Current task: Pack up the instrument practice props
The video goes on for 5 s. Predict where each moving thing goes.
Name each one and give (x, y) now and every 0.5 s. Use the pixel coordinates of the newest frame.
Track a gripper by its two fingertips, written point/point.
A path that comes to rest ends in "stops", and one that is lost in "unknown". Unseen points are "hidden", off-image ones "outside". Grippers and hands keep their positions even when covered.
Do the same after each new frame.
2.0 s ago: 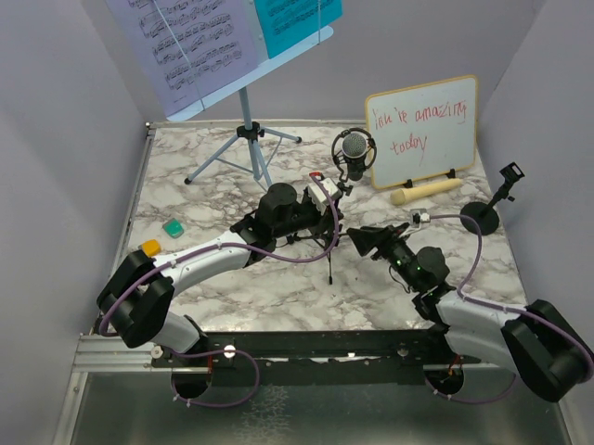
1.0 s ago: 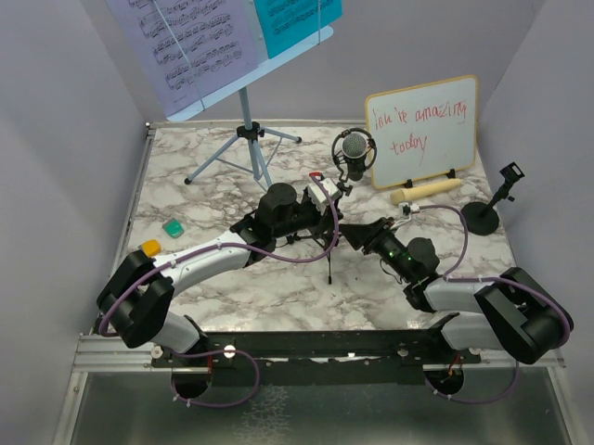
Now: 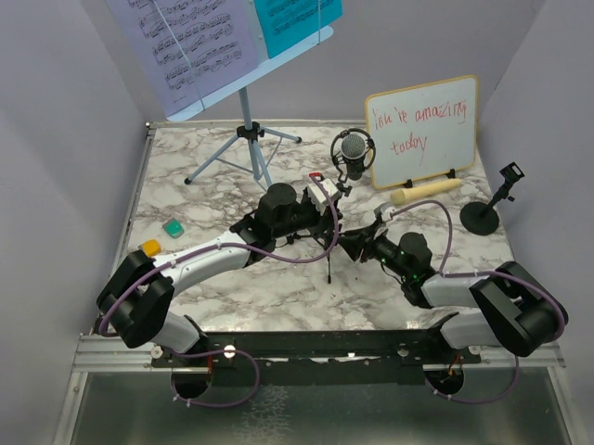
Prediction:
robot's left gripper: (341, 212)/(343, 215) (341, 212)/(343, 215) (341, 212)/(343, 215) (341, 212)/(343, 215) (337, 208)/(340, 211) (337, 207)/(339, 211) (340, 211)/(342, 214) (341, 211)/(343, 215) (342, 213)/(343, 216) (341, 215)/(343, 218) (330, 197)/(341, 215)
robot's right gripper: (336, 238)/(343, 232) (338, 239)/(350, 230) (340, 228)/(349, 221) (338, 227)/(345, 222) (336, 223)/(339, 219) (336, 223)/(337, 221) (346, 231)/(353, 221) (353, 221)/(368, 206) (334, 202)/(347, 186) (332, 194)/(335, 191) (331, 196)/(334, 192)

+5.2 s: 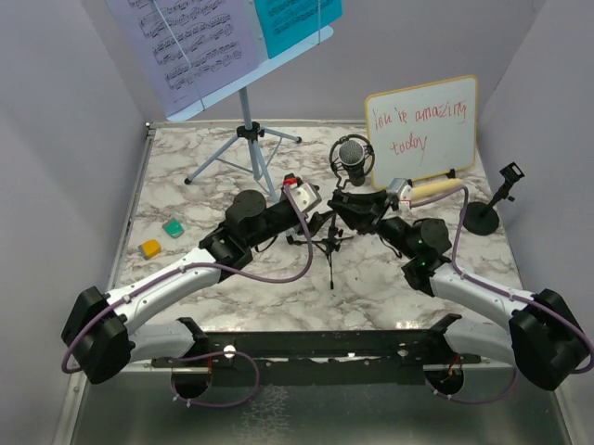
black microphone with silver mesh head: (353, 161) (355, 168) (351, 173) (347, 178) (343, 185) (343, 189) stops
black tripod microphone stand with shock mount: (338, 211) (339, 217) (337, 220) (335, 223) (334, 226) stops
robot's left gripper: (320, 188)/(335, 211) (277, 169)/(303, 192) (278, 172)/(305, 190) (286, 176)/(312, 195) (291, 179)/(316, 198) (296, 182)/(320, 201) (310, 193)/(332, 213) (313, 196)/(335, 215) (317, 204)/(339, 218) (320, 210)/(342, 223) (323, 212)/(343, 224)
robot's right gripper: (331, 198)/(335, 193) (332, 208)/(335, 203) (333, 210)/(337, 204) (327, 216)/(331, 211) (326, 224)/(329, 219) (326, 229)/(329, 223) (327, 240)/(336, 227) (346, 229)/(362, 211) (343, 199)/(364, 177) (331, 197)/(351, 173) (332, 192)/(346, 175)

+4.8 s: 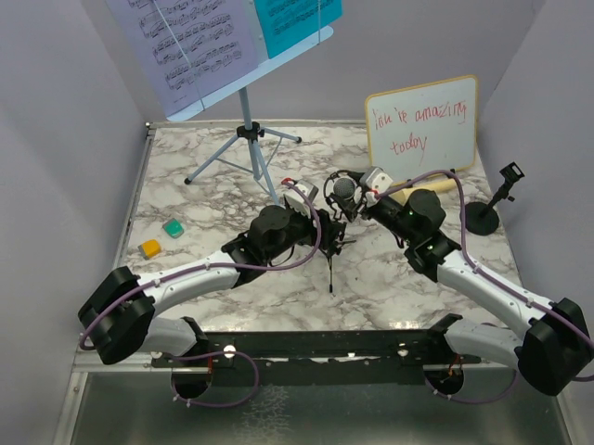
robot's left gripper: (321, 212)/(343, 224) (327, 213)/(344, 222) (332, 214)/(346, 221) (324, 211)/(345, 220) (302, 189)/(327, 198) (306, 189)/(325, 194) (291, 180)/(317, 192) (313, 179)/(329, 209) (337, 181)/(346, 210) (340, 185)/(344, 200) (337, 184)/(343, 200)
robot's right gripper: (332, 193)/(347, 173) (331, 193)/(344, 175) (331, 195)/(343, 176) (333, 196)/(345, 177) (333, 196)/(345, 177) (333, 195)/(344, 177) (333, 193)/(345, 175) (332, 192)/(343, 174) (330, 193)/(340, 176) (331, 191)/(343, 175) (361, 167)/(382, 157)

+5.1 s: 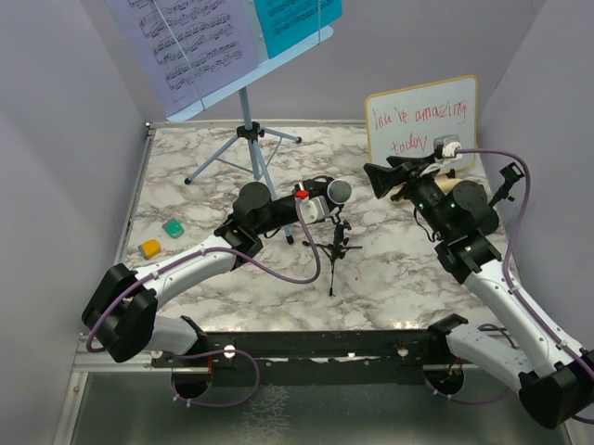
black microphone with silver mesh head: (336, 193) (338, 193) (342, 194) (348, 193) (357, 189) (356, 183) (331, 173) (304, 163) (310, 160) (328, 161) (338, 159)
robot's left gripper: (338, 185)/(343, 200) (344, 185)/(348, 201) (347, 186)/(351, 202) (352, 185)/(355, 201) (360, 181)/(363, 198) (362, 173)/(366, 192) (334, 152)/(343, 172) (299, 147)/(314, 160) (308, 142)/(322, 151) (329, 140)/(341, 151) (324, 143)/(337, 156)
robot's right gripper: (367, 164)/(388, 157) (354, 181)/(364, 177) (349, 190)/(352, 188) (349, 188)/(349, 188) (348, 186)/(348, 186) (345, 184)/(346, 183) (341, 185)/(349, 181) (347, 182)/(368, 162) (335, 196)/(347, 164) (325, 180)/(333, 153) (323, 176)/(328, 161)

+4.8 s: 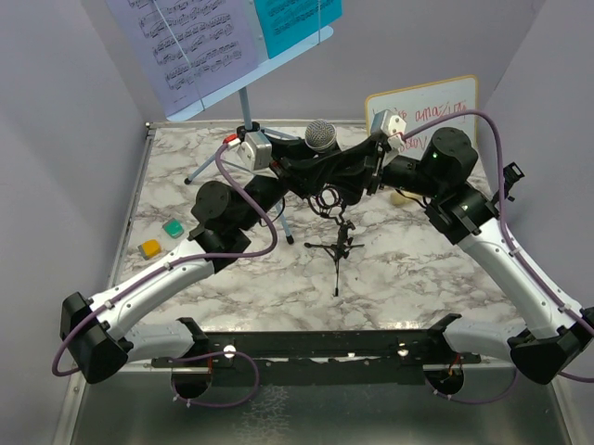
black microphone with silver mesh head: (331, 159) (348, 159) (390, 183) hidden hidden hidden hidden hidden (426, 196) stops
robot's left gripper: (330, 139)/(342, 151) (267, 151)/(297, 172) (223, 179)/(259, 195) (206, 184)/(243, 196) (204, 185)/(241, 197) (204, 185)/(241, 197) (205, 185)/(242, 197) (207, 186)/(244, 198) (212, 186)/(248, 198) (221, 185)/(257, 200) (218, 183)/(257, 196)
robot's right gripper: (324, 170)/(328, 159) (340, 171)/(348, 157) (398, 194)/(407, 182) (412, 231)/(415, 218) (417, 223)/(419, 211) (423, 213)/(426, 200) (438, 214)/(443, 198) (445, 201)/(452, 185) (443, 199)/(457, 183) (416, 184)/(440, 175) (362, 213)/(382, 200)

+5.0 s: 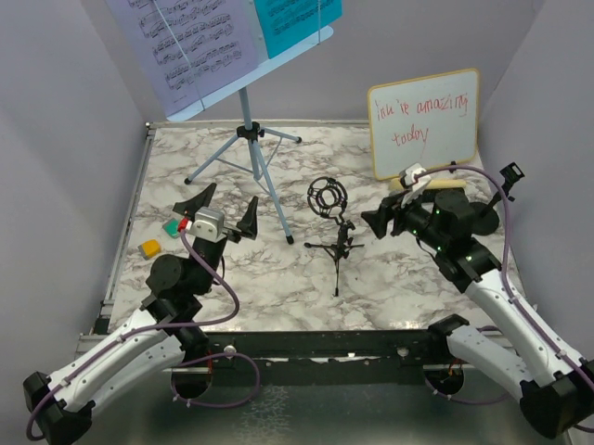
black tripod microphone stand with shock mount: (335, 233) (335, 233) (335, 233) (373, 225) (411, 217) (449, 209) (456, 209) stops
light blue music stand with sheet music: (234, 97) (234, 97) (234, 97) (234, 97) (234, 97) (234, 97) (234, 97) (234, 97) (234, 97) (245, 98) (263, 99)
robot's left gripper: (218, 183)/(258, 196) (211, 182)/(251, 191) (210, 181)/(251, 191) (211, 181)/(251, 191) (210, 181)/(250, 191) (209, 181)/(250, 191) (210, 182)/(251, 192) (219, 179)/(257, 187) (239, 151)/(274, 147) (248, 159)/(271, 155) (273, 163)/(278, 162)
robot's right gripper: (363, 212)/(383, 199) (334, 231)/(355, 214) (332, 233)/(345, 224) (349, 222)/(362, 217) (409, 203)/(424, 206) (449, 201)/(463, 207) (449, 205)/(476, 217) (452, 195)/(489, 207) (455, 214)/(495, 221) (442, 218)/(481, 222) (438, 219)/(477, 221)

